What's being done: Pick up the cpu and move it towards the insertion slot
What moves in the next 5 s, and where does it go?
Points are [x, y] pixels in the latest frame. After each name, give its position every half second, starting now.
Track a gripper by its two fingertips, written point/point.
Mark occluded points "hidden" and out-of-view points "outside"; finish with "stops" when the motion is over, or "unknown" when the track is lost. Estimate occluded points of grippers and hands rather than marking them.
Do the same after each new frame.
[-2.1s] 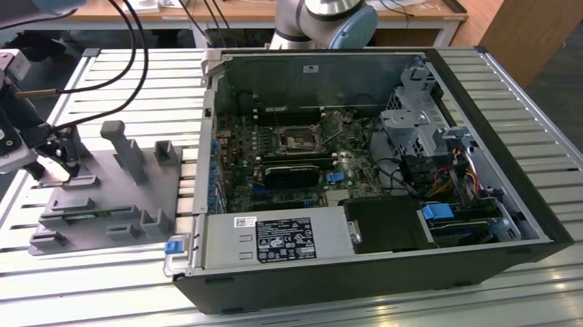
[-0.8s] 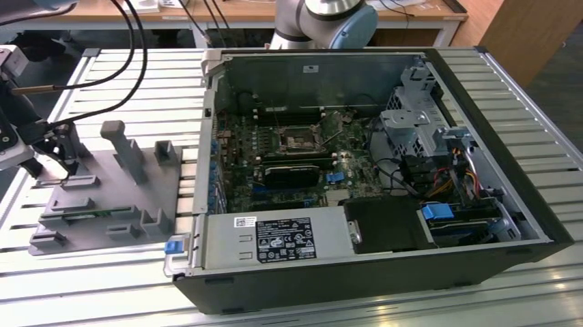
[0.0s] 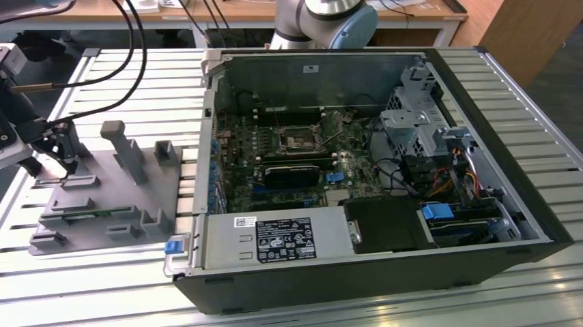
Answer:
silver CPU chip: [51, 171] [50, 170] [50, 169] [49, 168] [48, 168] [48, 167] [47, 166] [46, 165] [46, 165] stops
gripper: [70, 169]/[40, 171] [70, 168]/[39, 171] [69, 168]/[39, 170] [69, 167]/[38, 170] [68, 167]/[38, 169] [68, 166]/[37, 168] [67, 165]/[37, 168] [66, 164]/[36, 167] [66, 164]/[35, 166] stops

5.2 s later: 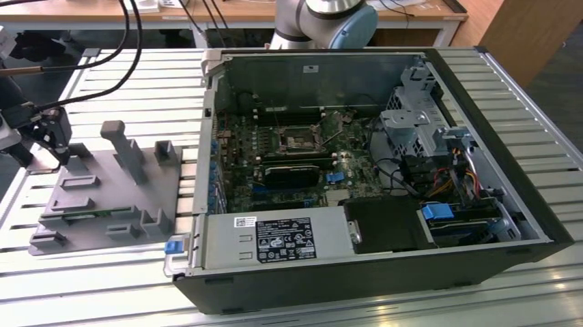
silver CPU chip: [43, 161] [42, 160] [40, 158] [39, 157] [38, 156] [37, 154] [35, 152] [33, 150] [31, 148] [29, 146] [27, 144]
gripper: [63, 160]/[31, 162] [62, 158]/[30, 161] [61, 157]/[29, 160] [60, 156]/[28, 158] [59, 154]/[27, 157] [57, 152]/[25, 154] [56, 150]/[23, 153] [54, 149]/[22, 151] [53, 147]/[20, 149] [51, 145]/[18, 147] [49, 143]/[16, 145]

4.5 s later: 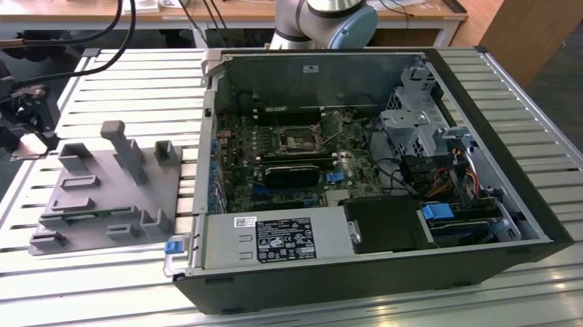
silver CPU chip: [29, 146] [27, 144] [24, 141] [21, 138] [17, 135] [15, 132] [12, 129] [15, 128] [15, 124] [11, 120] [8, 115]
gripper: [51, 145]/[18, 147] [49, 143]/[16, 145] [47, 140]/[13, 142] [44, 136]/[9, 139] [41, 133]/[6, 135] [38, 130]/[3, 132] [36, 127]/outside [39, 126]/[3, 128] [39, 123]/[3, 125] [35, 119]/outside [32, 115]/outside

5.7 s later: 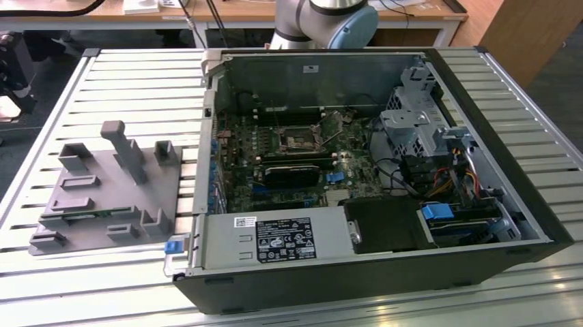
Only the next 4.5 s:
silver CPU chip: [3, 109] [1, 104] [0, 99] [1, 97] [3, 95] [8, 94] [6, 90] [10, 89] [16, 88] [26, 88]
gripper: [26, 108]/outside [21, 102]/outside [16, 96]/outside [19, 95]/outside [28, 95]/outside [32, 93]/outside [30, 88]/outside [34, 87]/outside [41, 87]/[1, 88] [51, 86]/[11, 88]

